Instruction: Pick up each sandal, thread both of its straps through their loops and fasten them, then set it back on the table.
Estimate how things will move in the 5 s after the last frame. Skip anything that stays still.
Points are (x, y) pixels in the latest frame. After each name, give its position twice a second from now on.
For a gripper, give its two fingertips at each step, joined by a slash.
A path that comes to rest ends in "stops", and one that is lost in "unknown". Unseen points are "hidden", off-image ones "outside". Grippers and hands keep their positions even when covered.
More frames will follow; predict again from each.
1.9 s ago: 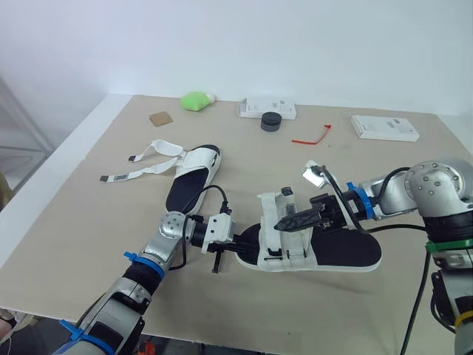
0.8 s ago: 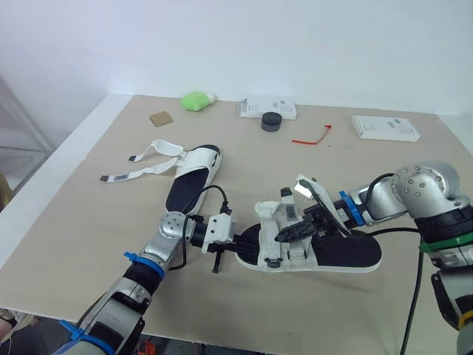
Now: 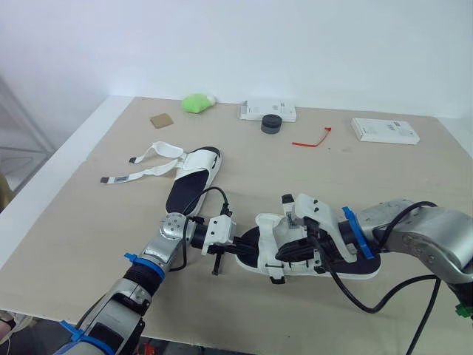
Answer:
right gripper: (275, 257)/(277, 254) (293, 246)/(293, 233) (297, 265)/(298, 241) (280, 291)/(289, 265) (275, 286)/(284, 269) (270, 284)/(274, 277) (262, 262)/(264, 259) (258, 228)/(259, 226) (259, 215)/(261, 214) (269, 199)/(272, 202) (299, 214)/(305, 207)

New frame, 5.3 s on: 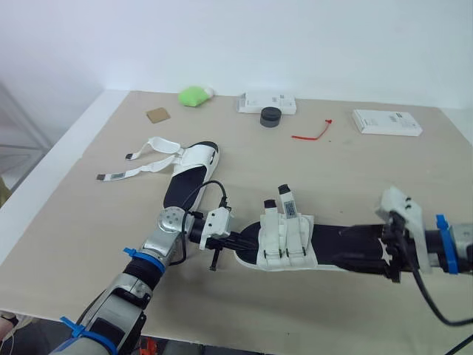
white and black sandal: (305, 243) (306, 246) (304, 242) (302, 241) (377, 184) (384, 182) (373, 182) (374, 182) stops
white and black sandal: (188, 172) (186, 164) (185, 164) (182, 165) (177, 165) (173, 167) (170, 168) (171, 168) (173, 167) (175, 166) (177, 165)
left gripper: (258, 246)/(258, 243) (253, 225)/(253, 222) (223, 221)/(223, 219) (215, 220)/(215, 218) (209, 216)/(209, 213) (207, 210)/(206, 208) (196, 195)/(193, 192) (199, 187)/(187, 181) (201, 180)/(181, 171) (203, 174)/(176, 162) (205, 169)/(178, 158)
right gripper: (332, 259)/(339, 232) (319, 269)/(325, 238) (300, 273)/(311, 243) (285, 254)/(293, 243) (347, 178)/(356, 172) (351, 178)/(363, 169) (344, 208)/(361, 192) (318, 207)/(338, 188) (292, 207)/(315, 185) (272, 206)/(298, 182) (275, 204)/(300, 181)

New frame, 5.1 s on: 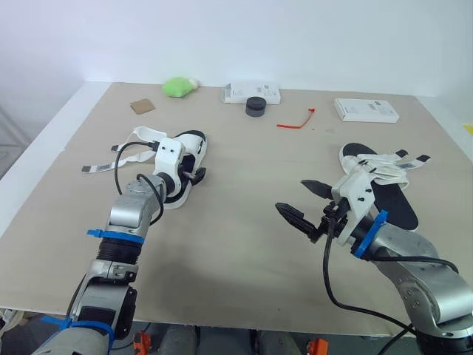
white and black sandal: (177, 165) (182, 161) (183, 161) (196, 177) (209, 195) (218, 206) (227, 217) (239, 222) (250, 221) (249, 220) (245, 223)
left gripper: (205, 169)/(178, 157) (212, 158)/(185, 148) (204, 153)/(197, 150) (211, 182)/(206, 176) (220, 210)/(217, 201) (228, 224)/(225, 214) (235, 238)/(233, 227) (245, 243)/(243, 232) (258, 242)/(254, 230) (257, 240)/(253, 229) (253, 242)/(250, 231)
right gripper: (275, 204)/(301, 181) (276, 202)/(302, 179) (278, 197)/(305, 174) (295, 190)/(321, 164) (303, 195)/(323, 172) (298, 207)/(310, 192) (294, 220)/(298, 213) (290, 225)/(290, 221) (286, 224)/(287, 220) (280, 227)/(280, 222) (275, 230)/(275, 226)

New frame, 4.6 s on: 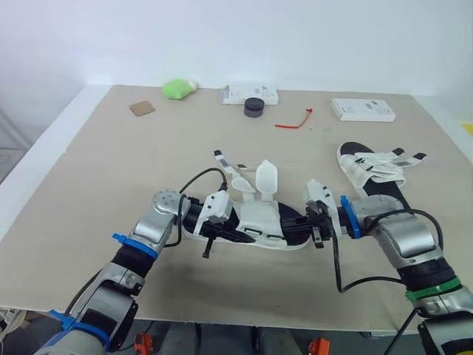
white and black sandal: (375, 181) (368, 183) (363, 183) (360, 183) stops
white and black sandal: (248, 220) (245, 223) (237, 224) (233, 225) stops
left gripper: (256, 241)/(252, 230) (253, 243)/(249, 231) (247, 244)/(244, 231) (234, 233)/(234, 221) (210, 209)/(218, 197) (200, 191)/(214, 178) (209, 183)/(224, 169) (221, 174)/(230, 166) (232, 183)/(236, 178) (242, 196)/(243, 191) (246, 220)/(248, 210)
right gripper: (279, 228)/(279, 223) (274, 231)/(274, 226) (269, 231)/(269, 226) stops

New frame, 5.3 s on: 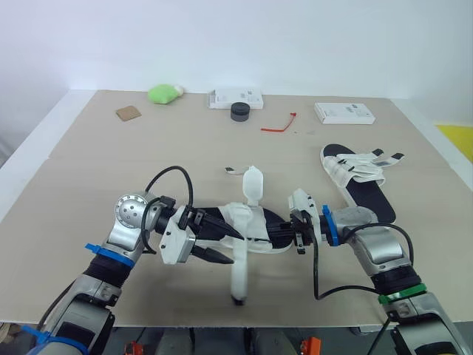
left gripper: (234, 262)/(245, 239) (197, 259)/(206, 220) (211, 265)/(215, 285) (231, 263)/(236, 278) (230, 276)/(232, 278) (248, 186)/(250, 184) (246, 202)/(248, 200) (250, 208)/(251, 206) (248, 205)/(249, 203) (247, 215)/(249, 213) (245, 225)/(246, 227)

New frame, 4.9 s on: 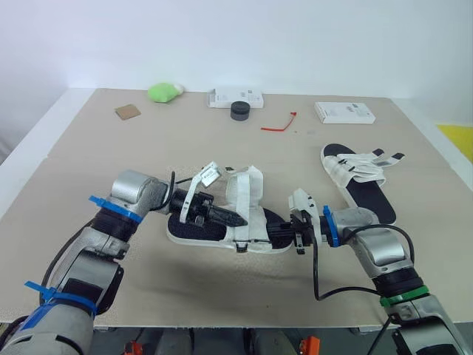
left gripper: (246, 225)/(248, 223) (241, 228)/(242, 239) (236, 234)/(237, 256) (232, 251)/(233, 277) (235, 253)/(239, 276) (246, 257)/(249, 265) (243, 258)/(245, 260) (233, 244)/(236, 245) (235, 254)/(237, 256) (231, 268)/(233, 270) (232, 268)/(234, 270)

